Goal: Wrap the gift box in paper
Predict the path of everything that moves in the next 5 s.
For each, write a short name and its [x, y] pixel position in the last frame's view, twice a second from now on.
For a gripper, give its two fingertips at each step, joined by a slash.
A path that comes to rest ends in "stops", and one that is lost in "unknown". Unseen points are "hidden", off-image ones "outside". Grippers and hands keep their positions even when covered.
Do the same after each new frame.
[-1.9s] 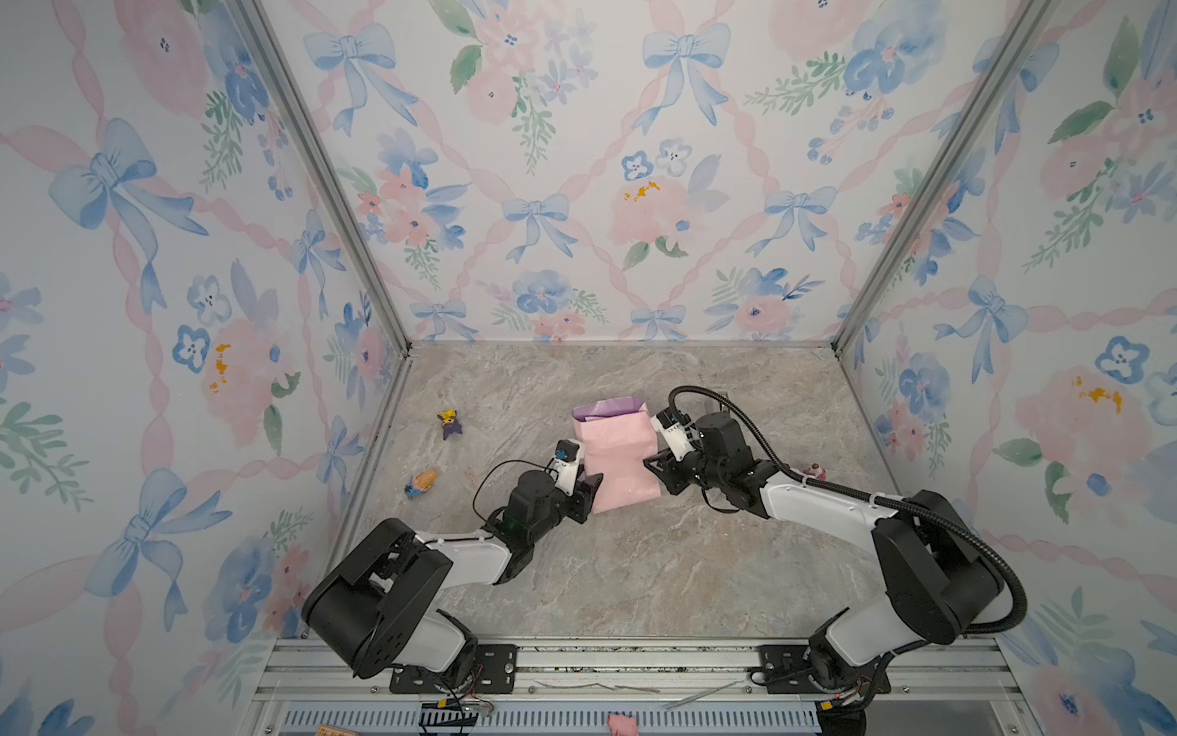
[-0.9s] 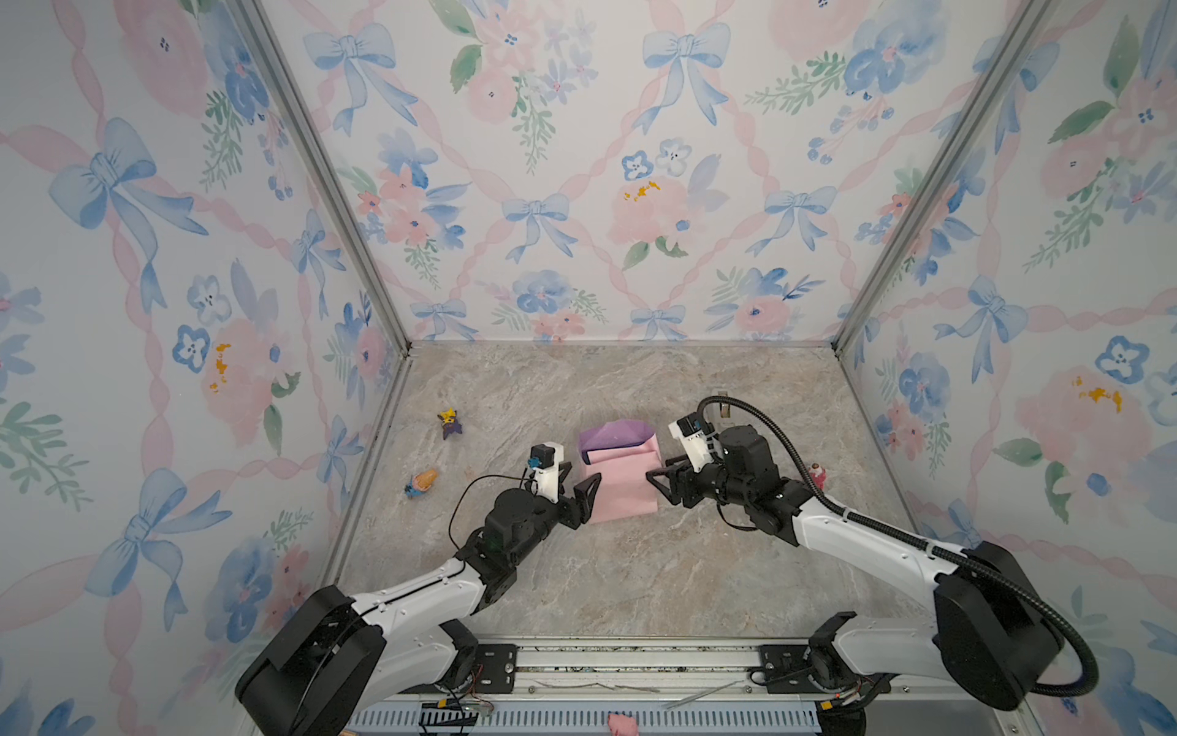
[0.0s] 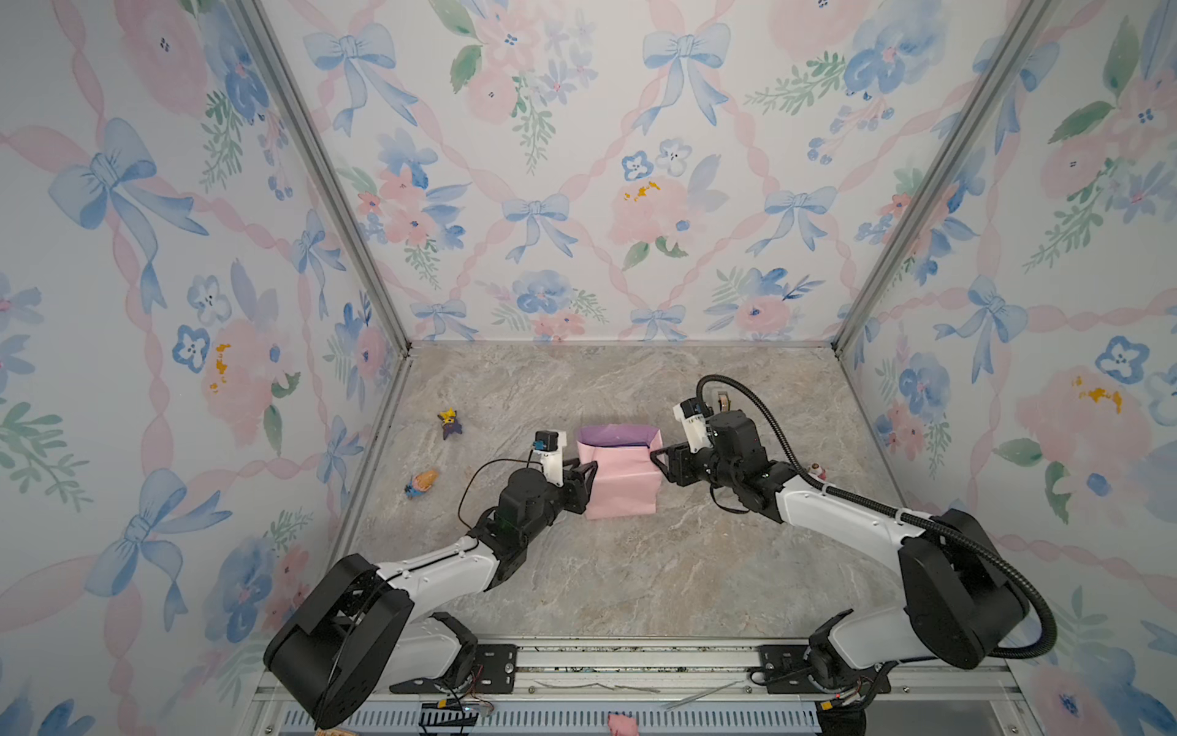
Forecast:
robot's left gripper: [580, 461]/[596, 464] [572, 452]/[588, 454] [574, 452]/[582, 452] [575, 451]/[580, 451] [575, 452]/[580, 452] [575, 452]/[580, 452] [553, 438]/[575, 439] [542, 446]/[559, 445] [572, 449]/[586, 451] [592, 463]/[603, 463] [573, 452]/[590, 452]
robot's right gripper: [652, 456]/[669, 451] [648, 457]/[667, 451] [640, 460]/[657, 455] [639, 457]/[658, 451] [665, 449]/[683, 448] [640, 455]/[658, 454] [633, 459]/[652, 457] [632, 459]/[651, 457] [627, 459]/[645, 455] [644, 463]/[664, 467] [640, 474]/[661, 478]

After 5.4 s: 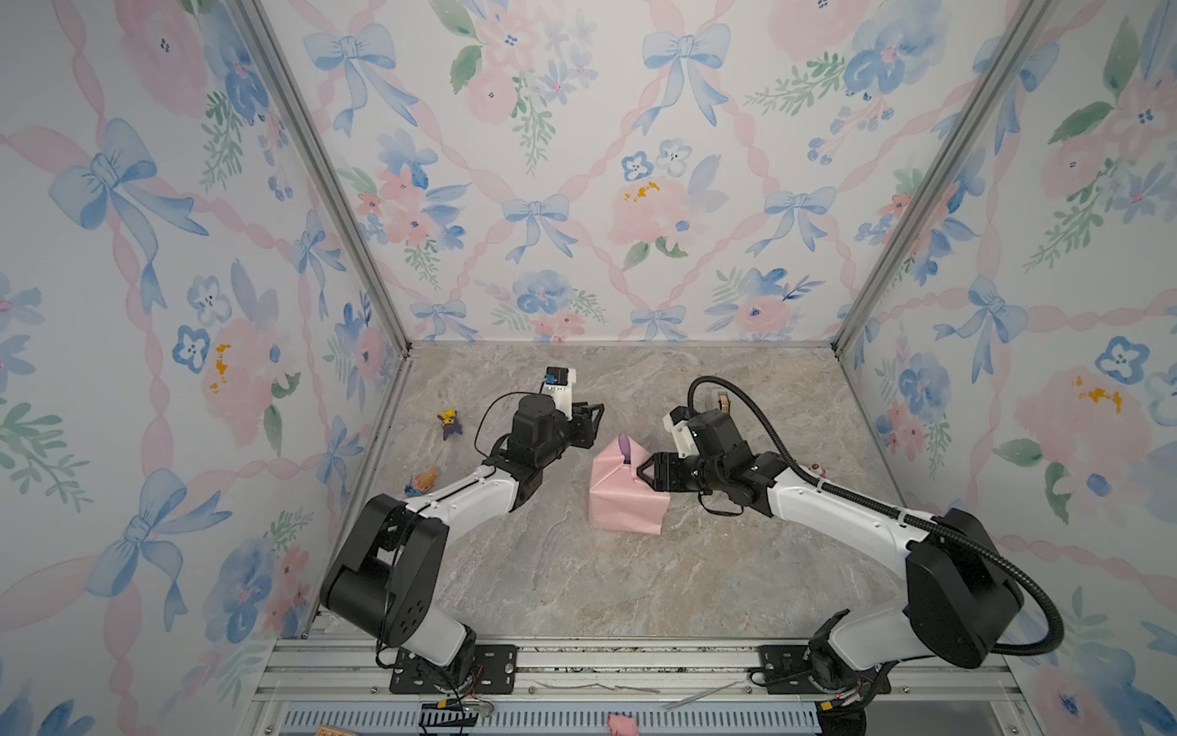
robot's left gripper: [589, 405]/[604, 407] [616, 438]/[626, 442] [616, 455]/[627, 461] [606, 452]/[619, 459] [602, 456]/[615, 462] stops
robot's right gripper: [638, 473]/[660, 473] [638, 471]/[658, 468] [666, 467]/[688, 468] [649, 501]/[673, 521] [627, 473]/[645, 492] [632, 460]/[650, 478] [634, 469]/[646, 477] [634, 464]/[643, 468] [635, 462]/[648, 468] [723, 420]/[736, 426] [731, 411]/[739, 415]

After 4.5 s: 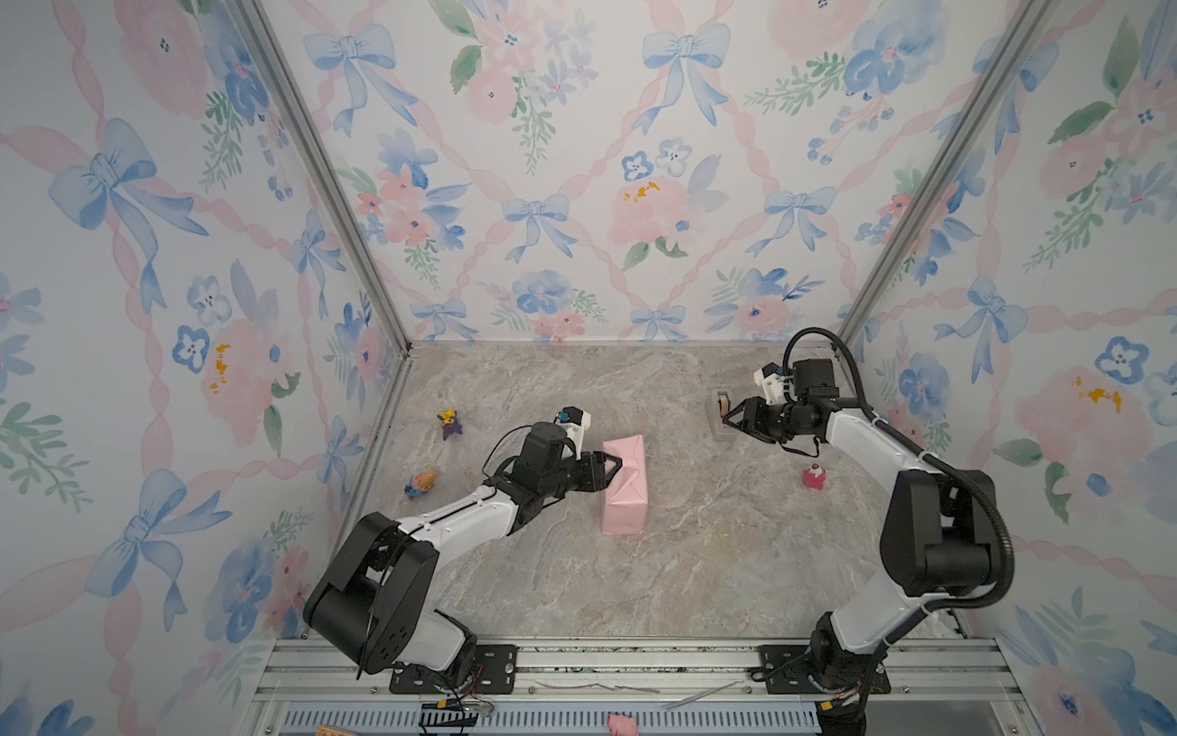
robot's right gripper: [723, 420]/[736, 426] [731, 411]/[739, 415] [726, 415]/[732, 420] [723, 415]/[728, 419] [723, 416]/[726, 419] [724, 417]/[724, 419] [725, 419]/[725, 419] [730, 435]/[730, 435] [736, 447]/[736, 447] [751, 450]/[751, 450] [730, 435]/[741, 442]

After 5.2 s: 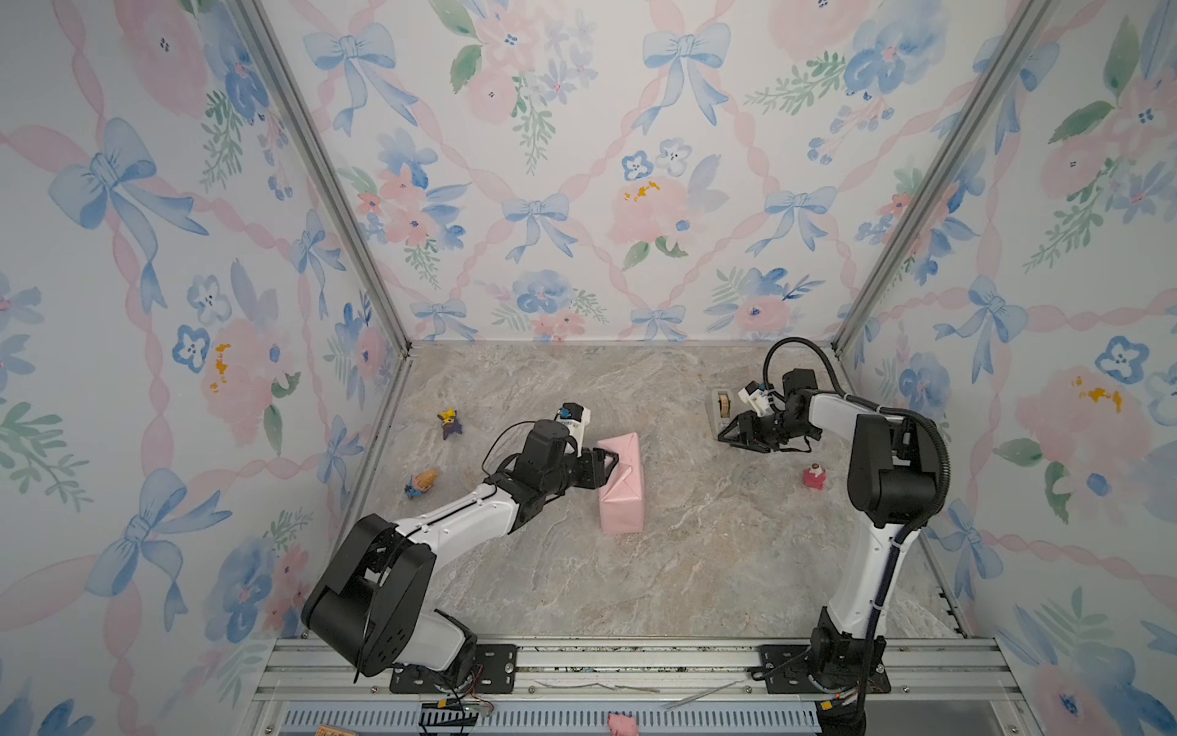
robot's right gripper: [721, 438]/[732, 443] [729, 440]/[744, 443] [724, 435]/[736, 437] [727, 439]/[736, 440] [718, 444]/[728, 447] [725, 438]/[728, 439] [747, 423]/[752, 425] [721, 416]/[729, 419] [716, 415]/[722, 418] stops

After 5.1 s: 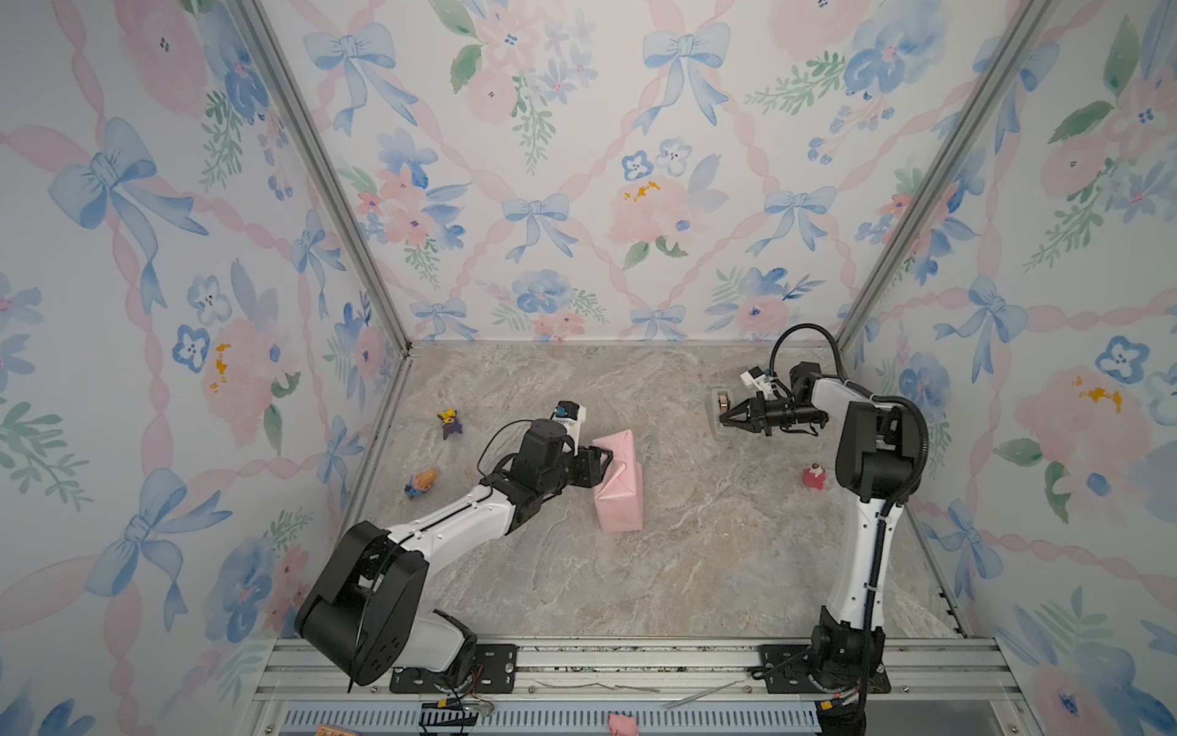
robot's right gripper: [719, 420]/[719, 420] [728, 421]/[728, 421] [739, 440]/[739, 440] [735, 455]/[735, 455] [745, 451]/[745, 451] [762, 458]/[762, 458] [668, 424]/[668, 424] [623, 458]/[623, 458] [623, 474]/[623, 474] [632, 478]/[633, 478] [634, 478]/[634, 478]

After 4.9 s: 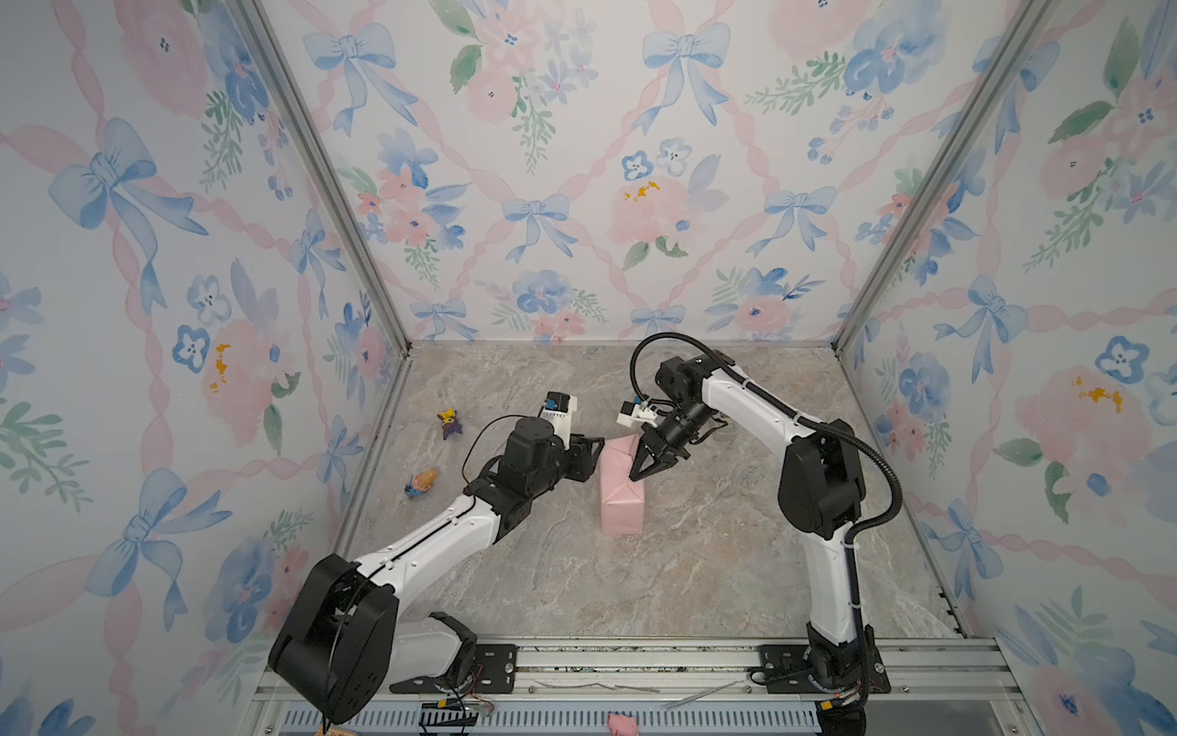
robot's left gripper: [585, 437]/[603, 441] [612, 453]/[621, 456] [608, 460]/[617, 464] [609, 459]/[617, 463] [613, 449]/[620, 453] [592, 438]/[604, 443] [579, 457]/[584, 458] [608, 464]/[612, 465] stops
robot's right gripper: [634, 478]/[634, 478] [636, 474]/[636, 474] [638, 470]/[638, 471] [644, 470]/[645, 471] [644, 470]/[644, 470] [644, 467]/[644, 467] [644, 440]/[644, 440] [636, 448]/[636, 448] [636, 463]/[636, 463] [636, 471]/[636, 471] [641, 476]/[641, 476]

